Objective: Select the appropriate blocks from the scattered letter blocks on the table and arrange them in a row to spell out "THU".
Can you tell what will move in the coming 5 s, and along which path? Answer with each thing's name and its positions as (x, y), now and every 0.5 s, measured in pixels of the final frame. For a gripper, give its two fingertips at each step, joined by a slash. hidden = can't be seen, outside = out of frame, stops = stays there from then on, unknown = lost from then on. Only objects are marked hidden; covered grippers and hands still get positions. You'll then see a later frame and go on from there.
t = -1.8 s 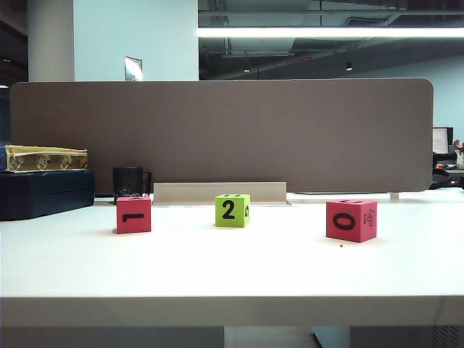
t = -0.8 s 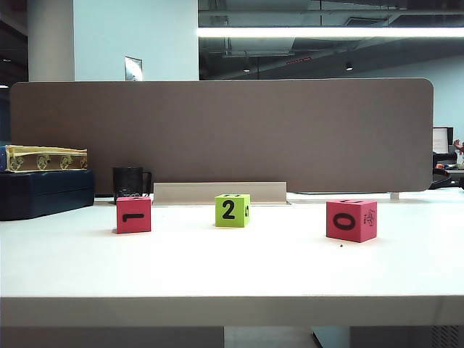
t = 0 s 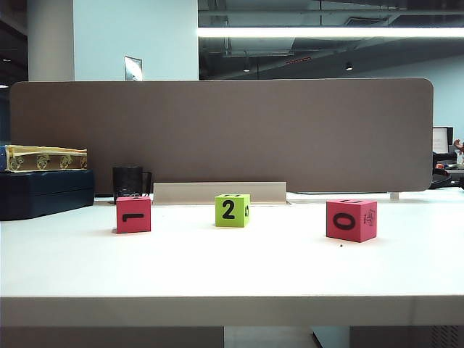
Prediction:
robot's left gripper: outside outside outside (2, 20)/(2, 20) (39, 92)/(39, 92) (20, 87)/(21, 87) (22, 120)/(22, 120) (73, 134)/(73, 133) (117, 155)/(117, 155) (120, 186)/(121, 186) (108, 202)/(108, 202)
robot's right gripper: outside outside outside outside (357, 30)/(358, 31) (356, 41)/(357, 42) (361, 48)/(362, 48) (354, 87)/(355, 87) (329, 103)/(330, 103) (334, 118)/(335, 118) (336, 121)/(337, 121)

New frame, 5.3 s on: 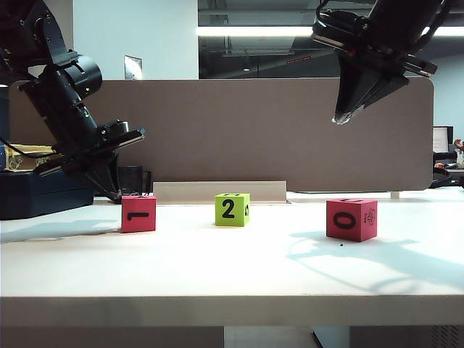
red cube with number 1: (138, 214) (157, 213) (176, 212) (180, 212) (182, 212) (186, 213) (187, 213) (189, 213) (196, 214) (201, 215) (201, 215)
robot's left gripper: (118, 202)/(119, 202) (135, 195)/(135, 195) (166, 181)/(167, 181) (164, 195)/(164, 195) (169, 200)/(169, 200) (166, 212)/(166, 212) (165, 203)/(166, 202) (172, 197)/(173, 197) (175, 207)/(175, 207) (186, 215)/(187, 215) (168, 207)/(169, 207)
robot's right gripper: (336, 121)/(337, 121) (336, 121)/(337, 121) (337, 122)/(338, 122) (339, 125)/(341, 125) (340, 126)/(342, 126) (341, 126)/(342, 126) (339, 126)/(340, 126) (299, 117)/(300, 117) (302, 118)/(303, 118) (305, 119)/(306, 120) (306, 121)/(307, 121)

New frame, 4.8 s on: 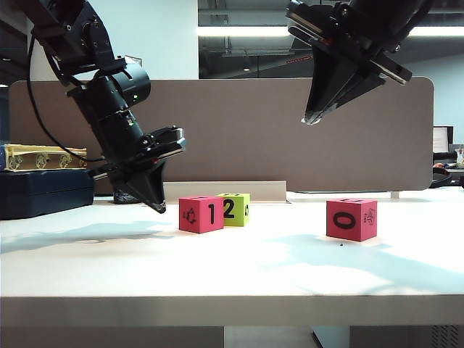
red cube with number 1: (201, 215) (201, 215) (204, 215) (214, 215) (222, 215) stops
robot's left gripper: (162, 213)/(162, 213) (173, 204)/(173, 204) (182, 205)/(183, 205) (197, 206)/(197, 206) (185, 214)/(186, 214) (188, 167)/(208, 162) (223, 181)/(245, 176) (226, 181)/(250, 175) (220, 196)/(253, 191) (221, 200)/(254, 195) (228, 202)/(254, 198)
robot's right gripper: (306, 121)/(307, 121) (307, 121)/(308, 122) (306, 121)/(308, 122) (306, 121)/(307, 122) (311, 123)/(312, 123) (334, 124)/(354, 123) (337, 126)/(362, 124) (339, 131)/(364, 130) (335, 130)/(360, 130) stops

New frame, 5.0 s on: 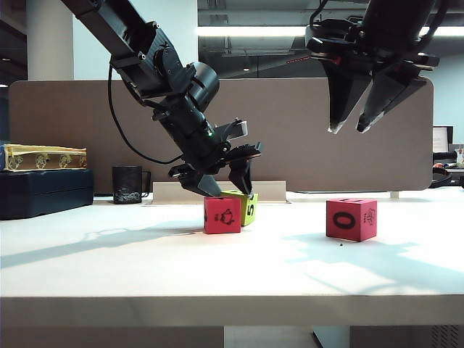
green cube with number 2: (238, 208) (260, 206) (272, 207) (273, 210) (272, 214) (272, 214) (272, 214) (272, 214) (272, 214) (272, 214) (266, 213)
red cube with number 0: (352, 220) (352, 220) (352, 220) (352, 220) (352, 220) (352, 220) (352, 220) (352, 220) (342, 217) (325, 214) (304, 213)
robot's left gripper: (229, 202)/(254, 198) (243, 201)/(268, 195) (264, 202)/(290, 196) (264, 205)/(290, 199) (257, 206)/(301, 195) (255, 181)/(295, 170) (218, 139)/(237, 135) (207, 152)/(208, 152) stops
robot's right gripper: (333, 130)/(358, 131) (332, 130)/(357, 130) (333, 130)/(358, 131) (333, 130)/(358, 131) (332, 130)/(358, 131) (332, 130)/(358, 131) (375, 154)/(376, 154) (370, 203)/(371, 203) (361, 219)/(362, 218) (346, 209)/(347, 209) (325, 212)/(326, 212)

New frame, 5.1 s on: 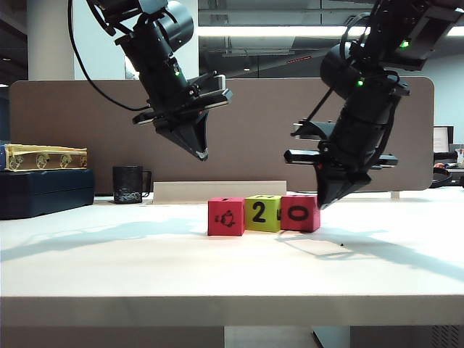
red cube with number 1: (227, 217) (225, 216) (223, 216) (224, 210) (221, 213) (221, 213) (224, 211) (225, 211) (228, 211) (232, 211) (240, 210)
red cube with number 0: (300, 213) (298, 213) (296, 213) (296, 213) (296, 213) (296, 213) (296, 213) (296, 213) (297, 213) (300, 213) (310, 211)
robot's left gripper: (205, 159)/(206, 159) (206, 178)/(207, 178) (227, 215)/(228, 215) (228, 206)/(228, 206) (220, 225)/(220, 225) (220, 223)/(221, 223) (223, 224)/(223, 224) (194, 209)/(195, 209) (210, 204)/(211, 204) (218, 205)/(218, 205) (210, 211)/(210, 211)
robot's right gripper: (319, 209)/(320, 209) (323, 207)/(323, 207) (324, 208)/(325, 208) (324, 206)/(325, 206) (325, 207)/(326, 207) (326, 207)/(326, 207) (323, 207)/(324, 207) (331, 207)/(332, 207) (329, 214)/(330, 214) (309, 215)/(309, 215) (309, 205)/(310, 205)

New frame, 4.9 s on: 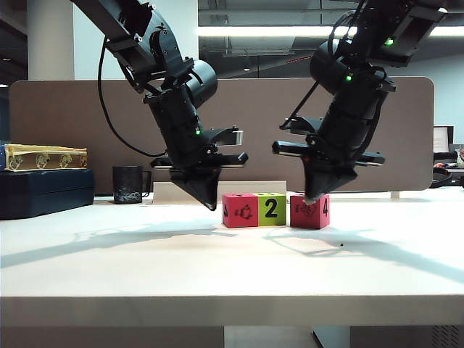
red cube with number 0: (310, 211) (310, 211) (310, 211) (310, 211) (314, 210) (320, 208) (320, 207) (316, 207) (311, 206) (309, 206) (307, 206)
robot's left gripper: (216, 210)/(217, 210) (201, 167)/(201, 167) (203, 173)/(204, 173) (201, 175)/(201, 175) (200, 175)/(201, 175) (200, 176)/(201, 176) (199, 177)/(200, 177) (197, 179)/(197, 179) (197, 179)/(198, 179) (192, 178)/(192, 178) (190, 178)/(191, 178)
robot's right gripper: (304, 202)/(304, 202) (321, 192)/(322, 192) (312, 191)/(312, 191) (307, 204)/(308, 205) (318, 209)/(318, 209) (338, 188)/(339, 188) (351, 197)/(351, 197) (336, 207)/(336, 207) (314, 183)/(315, 183) (319, 181)/(320, 181) (317, 188)/(317, 188)

